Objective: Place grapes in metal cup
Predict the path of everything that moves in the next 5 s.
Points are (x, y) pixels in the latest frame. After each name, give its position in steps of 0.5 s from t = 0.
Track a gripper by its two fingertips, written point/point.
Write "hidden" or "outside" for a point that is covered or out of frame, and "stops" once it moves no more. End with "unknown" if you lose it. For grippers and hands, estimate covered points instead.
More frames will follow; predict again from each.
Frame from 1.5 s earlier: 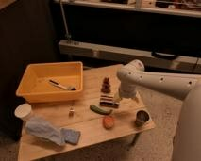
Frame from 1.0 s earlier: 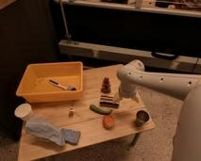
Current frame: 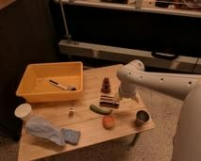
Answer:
bunch of red grapes: (106, 86) (106, 86) (106, 86) (106, 86) (106, 86) (106, 86) (107, 86) (109, 86) (116, 80) (124, 73) (144, 79)
robot's right gripper: (114, 101)/(134, 99) (114, 101)/(134, 99) (112, 89)/(131, 89) (103, 78)/(120, 76) (102, 78)/(119, 75) (100, 79)/(116, 76) (100, 83)/(115, 80) (104, 84)/(111, 82) (111, 80)/(112, 79) (122, 70)/(123, 70) (142, 72)/(143, 72)

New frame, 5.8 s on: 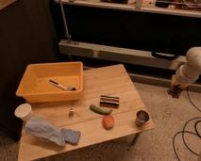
bunch of red grapes: (175, 88) (172, 92) (170, 96) (163, 99) (150, 97) (144, 101) (147, 104) (148, 104) (147, 105) (145, 106) (144, 107)
robot's right gripper: (174, 84)/(175, 85) (192, 92)/(193, 92) (184, 93)/(185, 93) (158, 96)/(160, 96) (148, 93)/(149, 93) (140, 98)/(141, 97) (146, 99)/(147, 99) (145, 100)/(146, 100) (144, 100)/(145, 100) (143, 102)/(144, 102) (139, 104)/(146, 102)

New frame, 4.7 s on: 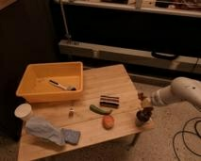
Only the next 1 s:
robot's right gripper: (142, 102)/(144, 102) (137, 104)/(148, 101) (135, 105)/(150, 100)

